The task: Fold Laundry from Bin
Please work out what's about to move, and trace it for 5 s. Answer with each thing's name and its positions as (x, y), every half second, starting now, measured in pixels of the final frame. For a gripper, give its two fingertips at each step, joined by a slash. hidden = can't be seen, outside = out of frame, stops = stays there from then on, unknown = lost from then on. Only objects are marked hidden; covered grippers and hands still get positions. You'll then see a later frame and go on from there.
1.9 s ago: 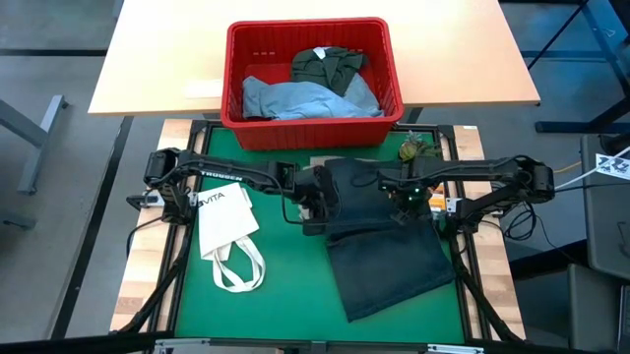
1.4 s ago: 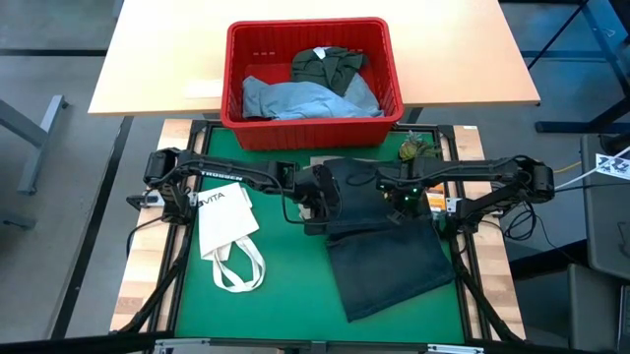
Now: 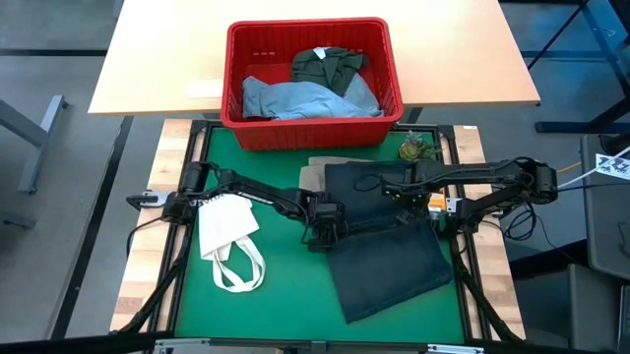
left gripper: (331, 224)/(333, 214) (332, 220)/(333, 213) (333, 216)/(333, 212) (336, 202)/(336, 195) (341, 185)/(341, 174) (340, 180)/(340, 171) (340, 175)/(339, 168) (340, 172)/(339, 164) (342, 195)/(342, 186) (341, 215)/(342, 208) (334, 219)/(335, 215)
right gripper: (405, 206)/(405, 201) (406, 206)/(406, 202) (408, 206)/(408, 203) (406, 196)/(406, 190) (405, 184)/(405, 176) (407, 180)/(407, 173) (409, 177)/(409, 170) (408, 173)/(409, 166) (408, 199)/(407, 192) (409, 222)/(408, 217) (407, 227)/(405, 223)

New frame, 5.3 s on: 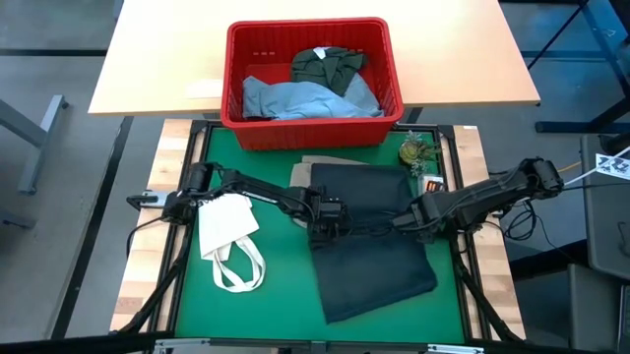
dark blue jeans: (368, 241) (368, 241) (368, 241) (368, 241) (368, 241) (368, 241) (367, 241) (366, 240) (360, 239) (353, 241) (349, 240)
left gripper: (328, 219)/(329, 215) (328, 223)/(331, 213) (324, 245)/(329, 234) (323, 249)/(328, 238) (324, 251)/(329, 240) (324, 252)/(329, 241) (324, 252)/(329, 242) (321, 260)/(326, 250) (311, 281)/(320, 271) (299, 301)/(310, 293) (289, 310)/(301, 302)
right gripper: (404, 227)/(402, 223) (411, 244)/(407, 234) (429, 283)/(419, 273) (432, 289)/(419, 279) (428, 291)/(415, 282) (423, 292)/(411, 284) (416, 292)/(409, 287) (409, 290)/(405, 287) (398, 293)/(394, 290) (386, 300)/(382, 297) (378, 300)/(374, 297)

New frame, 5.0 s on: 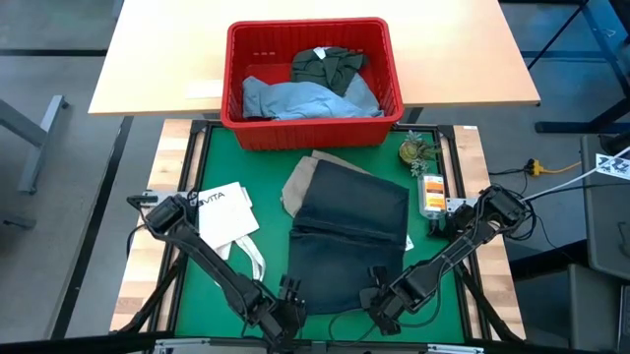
dark blue jeans: (349, 240) (349, 240) (349, 239) (349, 239) (349, 239) (356, 252) (360, 256) (361, 246) (362, 235) (371, 228) (377, 224)
folded grey garment: (336, 198) (336, 198) (336, 198) (336, 198) (336, 198) (341, 212) (345, 221) (349, 223) (352, 225) stops
left gripper: (289, 310)/(301, 302) (292, 309)/(302, 303) (295, 308)/(302, 304) (298, 308)/(302, 305) (298, 307)/(302, 304) (298, 304)/(301, 301) (301, 288)/(304, 284) (311, 252)/(313, 248) (321, 215)/(322, 211) (333, 191)/(334, 187) (341, 176)/(341, 172)
right gripper: (378, 300)/(374, 297) (378, 300)/(374, 297) (378, 300)/(374, 297) (378, 300)/(374, 297) (378, 299)/(374, 296) (389, 309)/(385, 306) (397, 305)/(393, 302) (400, 280)/(396, 276) (403, 254)/(400, 250) (403, 225)/(402, 221) (403, 207)/(402, 203)

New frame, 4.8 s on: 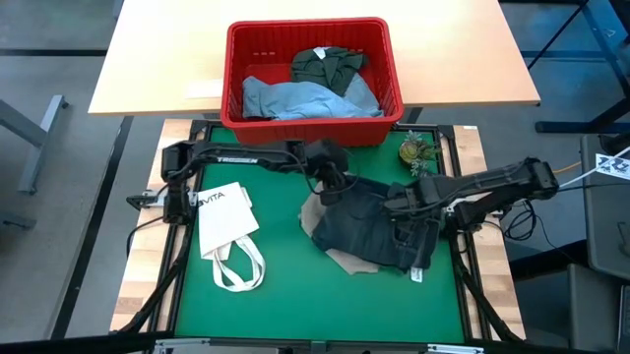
folded grey garment: (356, 223) (356, 223) (356, 223) (356, 223) (357, 222) (359, 219) (360, 218) (360, 218) (359, 216) (358, 213) (356, 210)
left gripper: (341, 177)/(341, 173) (343, 175)/(343, 171) (343, 172)/(343, 168) (343, 173)/(343, 165) (337, 177)/(337, 164) (329, 180)/(330, 165) (326, 193)/(328, 178) (327, 214)/(329, 199) (323, 219)/(326, 204) (319, 219)/(322, 204) (314, 219)/(318, 205)
right gripper: (404, 207)/(403, 204) (402, 206)/(401, 202) (402, 205)/(401, 201) (402, 205)/(400, 198) (402, 213)/(399, 202) (402, 218)/(399, 206) (396, 214)/(393, 201) (384, 205)/(382, 193) (374, 197)/(373, 184) (364, 188)/(364, 176) (353, 180)/(354, 167)

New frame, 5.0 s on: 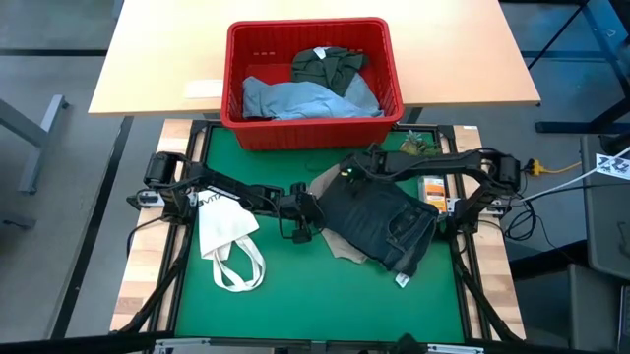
left gripper: (314, 219)/(318, 205) (318, 221)/(322, 206) (322, 222)/(326, 207) (325, 224)/(330, 210) (328, 230)/(333, 215) (331, 232)/(337, 218) (334, 231)/(338, 222) (335, 230)/(338, 224) (336, 229)/(338, 225) (334, 231)/(336, 227) (332, 232)/(333, 228)
right gripper: (353, 180)/(354, 167) (366, 203)/(365, 191) (379, 226)/(375, 214) (391, 247)/(385, 236) (399, 262)/(388, 252) (395, 267)/(383, 259) (390, 268)/(378, 259) (378, 266)/(367, 257) (363, 259)/(356, 251) (360, 254)/(355, 249) (362, 252)/(359, 249)

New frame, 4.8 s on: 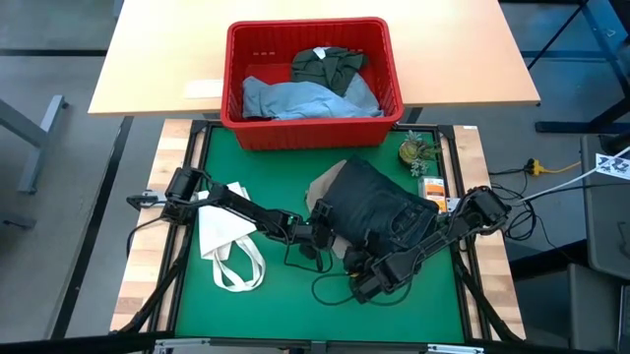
dark blue jeans: (377, 210) (374, 209) (364, 212) (354, 214) (345, 216) (344, 216) (344, 217) stops
folded grey garment: (357, 208) (355, 208) (348, 216) (341, 223) (334, 230) stops
left gripper: (333, 233)/(335, 229) (330, 231)/(332, 227) (321, 237)/(323, 233) (311, 242)/(314, 238) (302, 248)/(305, 244) (301, 249)/(304, 245) (300, 252)/(305, 245) (292, 251)/(300, 238) (295, 249)/(302, 236) (297, 247)/(304, 235) (301, 234)/(306, 223)
right gripper: (361, 253)/(358, 250) (362, 250)/(359, 247) (364, 253)/(361, 250) (365, 256)/(362, 253) (366, 259)/(363, 256) (366, 260)/(363, 257) (368, 261)/(361, 255) (370, 269)/(359, 260) stops

